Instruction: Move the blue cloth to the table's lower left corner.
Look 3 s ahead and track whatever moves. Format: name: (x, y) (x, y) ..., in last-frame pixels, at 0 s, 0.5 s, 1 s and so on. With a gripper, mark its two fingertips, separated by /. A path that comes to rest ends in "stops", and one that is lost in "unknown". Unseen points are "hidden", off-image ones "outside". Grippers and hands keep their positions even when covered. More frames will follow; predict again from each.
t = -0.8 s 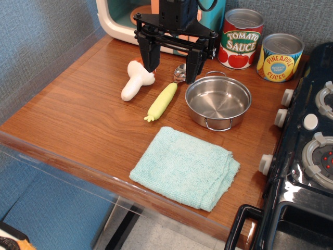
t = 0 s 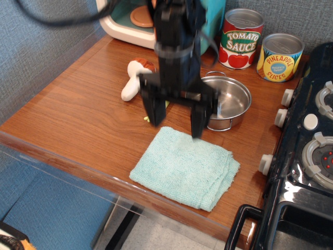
light blue cloth: (184, 168) (184, 168) (184, 168) (172, 160) (136, 144) (82, 123) (64, 115)
black robot gripper: (156, 126)/(197, 137) (162, 149)/(201, 163) (165, 164)/(203, 181) (153, 158)/(188, 173) (117, 141)/(151, 153) (65, 120)/(96, 129) (47, 111)/(78, 120)

